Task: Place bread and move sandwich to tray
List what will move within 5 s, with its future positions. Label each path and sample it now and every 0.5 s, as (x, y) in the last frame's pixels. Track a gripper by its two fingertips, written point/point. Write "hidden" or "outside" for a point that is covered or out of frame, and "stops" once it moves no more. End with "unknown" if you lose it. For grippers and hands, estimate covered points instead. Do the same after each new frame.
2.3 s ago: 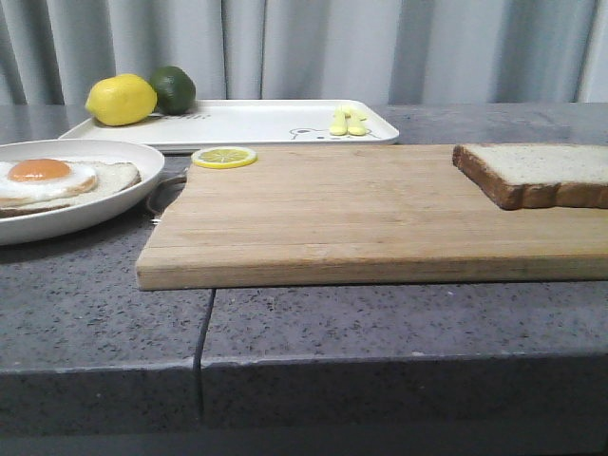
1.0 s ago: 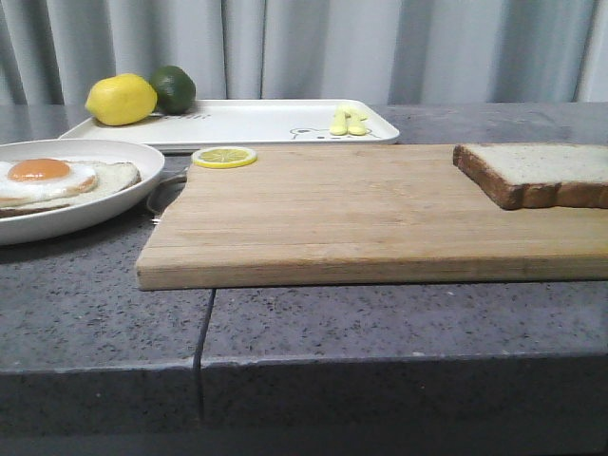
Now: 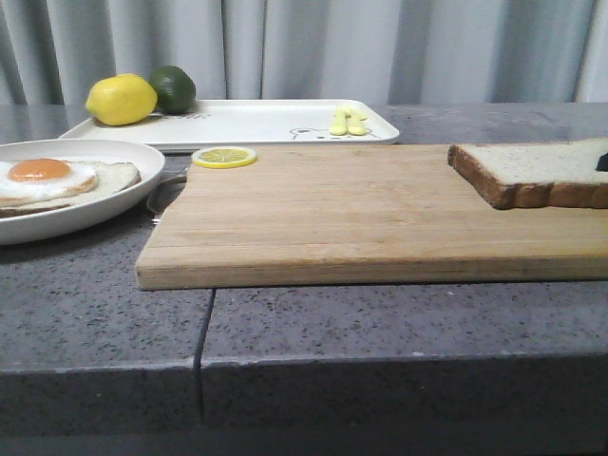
plain bread slice with brown crust: (543, 173) (559, 127) (421, 21) (190, 16) (52, 60) (32, 103) (40, 120) (46, 125) (53, 134) (59, 139) (65, 153)
robot's right gripper: outside outside outside outside (89, 13)/(106, 32) (63, 89)/(79, 105) (58, 80)/(90, 112) (57, 76)/(103, 117) (48, 66)/(119, 127) (58, 74)/(136, 125) (72, 29)/(155, 74)

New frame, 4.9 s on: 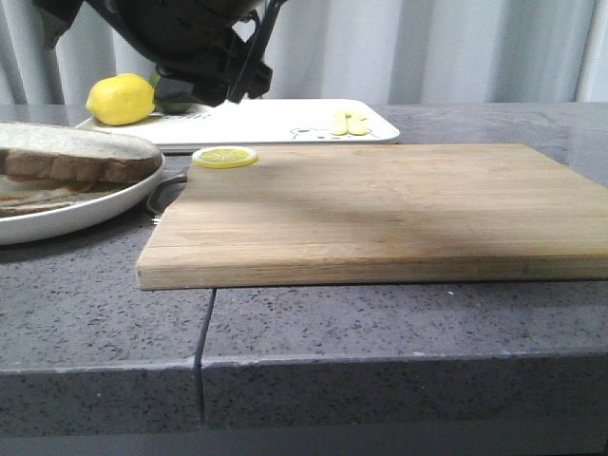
robot's right gripper: (68, 43)/(150, 89) outside outside outside stops

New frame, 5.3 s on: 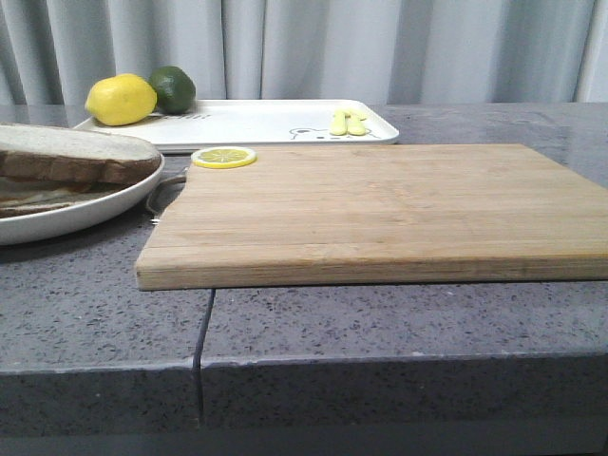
plain bread slice with brown crust: (65, 154) (65, 154) (65, 154) (64, 154) (63, 154) (78, 119) (108, 77) (159, 21) (206, 29) (252, 52) (255, 76)
round white plate: (55, 191) (55, 191) (55, 191) (55, 191) (53, 191) (69, 159) (93, 117) (130, 57) (179, 60) (230, 80) (234, 102)
fried egg: (40, 180) (40, 180) (40, 180) (40, 180) (38, 180) (53, 144) (84, 98) (136, 39) (184, 46) (231, 68) (235, 93)
bread slice topped with egg: (55, 190) (55, 190) (55, 190) (55, 190) (53, 190) (69, 157) (78, 138) hidden hidden (235, 77) (239, 100)
robot's left gripper: outside outside outside outside outside outside outside (71, 0)/outside (146, 18)/(147, 17) (191, 39)/(192, 38) (198, 72)/(199, 71)

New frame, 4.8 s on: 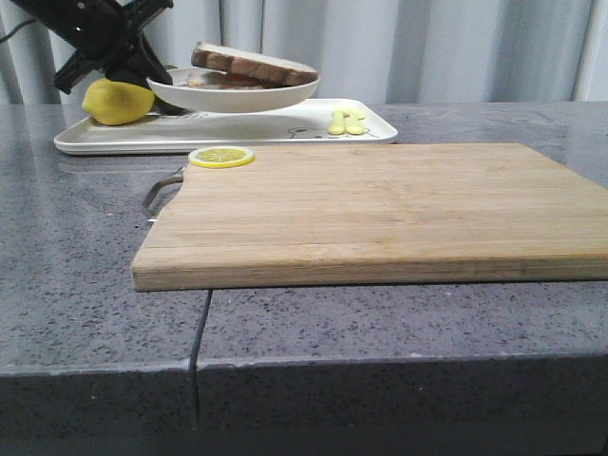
plain bread slice with brown crust: (255, 65) (256, 89) (259, 96) stops
round white plate: (233, 91) (235, 115) (238, 121) stops
fried egg: (234, 82) (237, 106) (240, 111) stops
bread slice topped with egg: (237, 89) (240, 113) (242, 119) stops
robot's left gripper: (196, 52)/(197, 52) (200, 86)/(201, 85) (203, 87)/(204, 86) (197, 92)/(217, 72) (175, 62)/(200, 37) outside outside outside outside outside outside

